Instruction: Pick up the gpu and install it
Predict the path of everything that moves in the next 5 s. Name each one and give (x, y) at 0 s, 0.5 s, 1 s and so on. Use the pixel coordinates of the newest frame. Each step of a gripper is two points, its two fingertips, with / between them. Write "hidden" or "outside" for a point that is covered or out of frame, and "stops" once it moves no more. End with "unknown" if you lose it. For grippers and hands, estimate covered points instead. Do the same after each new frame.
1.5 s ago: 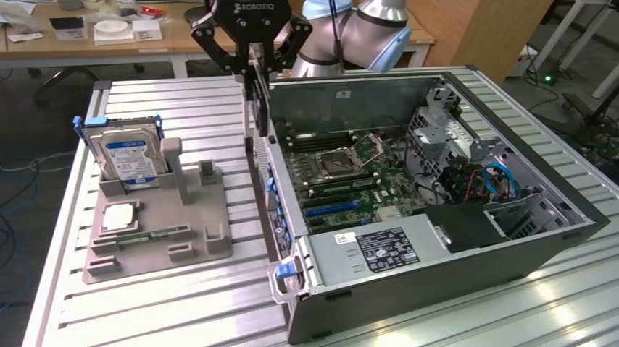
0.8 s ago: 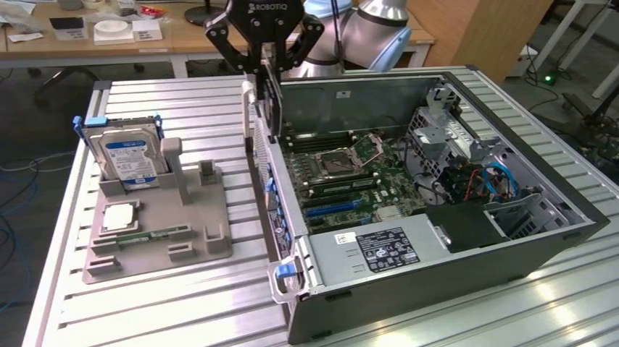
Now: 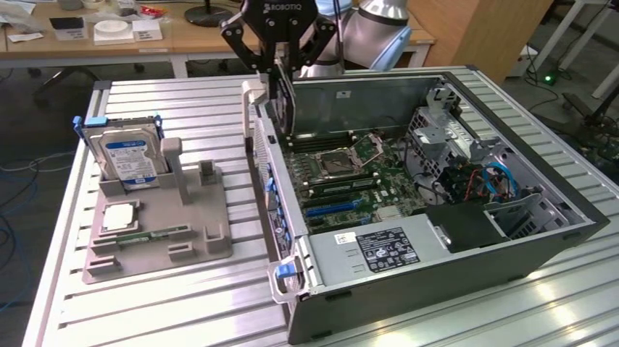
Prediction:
green graphics card: (283, 94) (291, 94) (298, 93) (306, 93) (314, 92) (322, 91) (329, 91) (336, 90) (342, 89) (349, 89) (356, 88)
gripper: (285, 95)/(272, 96) (292, 94)/(279, 95) (300, 94)/(287, 95) (307, 93)/(295, 94) (314, 93)/(302, 94) (322, 92)/(310, 93) (329, 92)/(317, 93) (335, 91)/(324, 92) (342, 91)/(330, 92) (349, 90)/(337, 91) (355, 90)/(344, 91)

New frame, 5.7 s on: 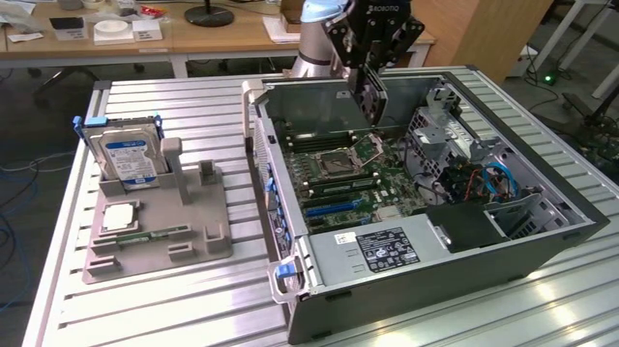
green graphics card: (367, 88) (373, 87) (380, 86) (386, 85) (392, 84) stops
gripper: (366, 89)/(355, 90) (373, 89)/(362, 90) (380, 88)/(369, 89) (387, 88)/(377, 89) (394, 87)/(384, 88) stops

